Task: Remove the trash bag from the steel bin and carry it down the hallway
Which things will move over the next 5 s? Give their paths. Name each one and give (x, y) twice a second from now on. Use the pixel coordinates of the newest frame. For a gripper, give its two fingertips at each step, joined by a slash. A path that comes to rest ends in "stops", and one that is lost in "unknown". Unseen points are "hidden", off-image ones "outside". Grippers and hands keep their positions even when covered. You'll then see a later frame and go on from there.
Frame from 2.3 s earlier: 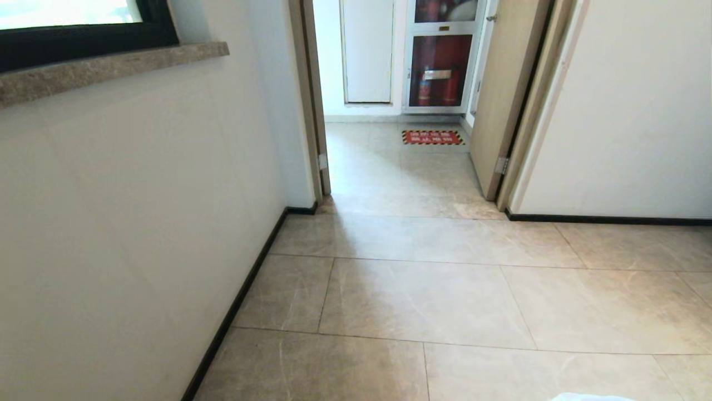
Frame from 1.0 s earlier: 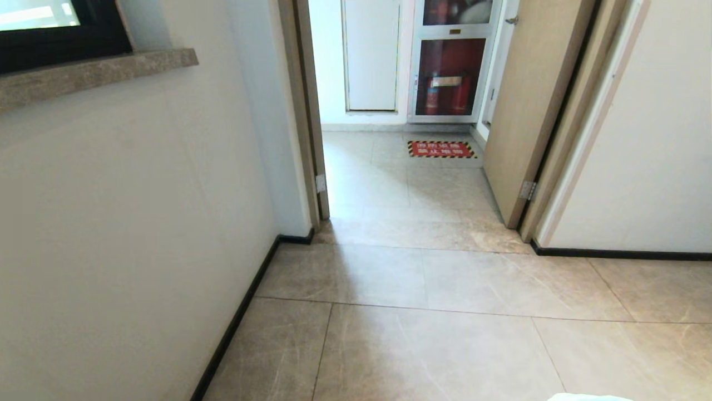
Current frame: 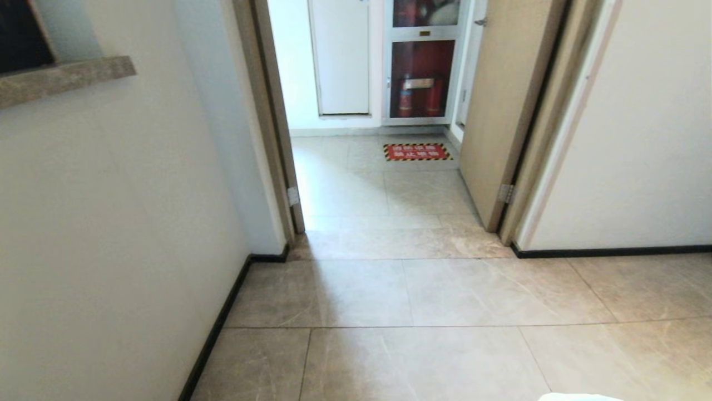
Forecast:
white plastic trash bag with green print: (581, 398) (583, 398) (586, 399) (587, 399) (587, 399) (585, 399) (585, 398) (584, 398) (598, 396) (619, 391) (616, 372)

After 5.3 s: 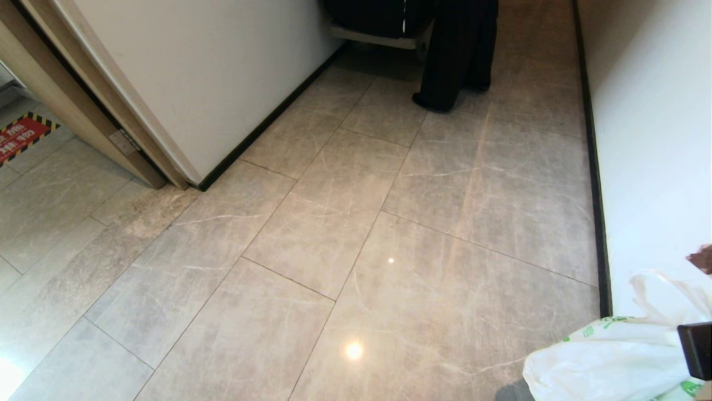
white plastic trash bag with green print: (610, 356) (552, 336) (532, 336) (505, 338) (502, 339) (500, 340) (500, 341) (500, 341) (499, 342) (498, 347) (497, 355)
robot's right gripper: (664, 330)/(666, 330) (594, 311)/(596, 311) (555, 306)/(556, 306) (543, 317)/(567, 309) (575, 320)/(620, 311) (666, 371)/(677, 369) outside outside stops

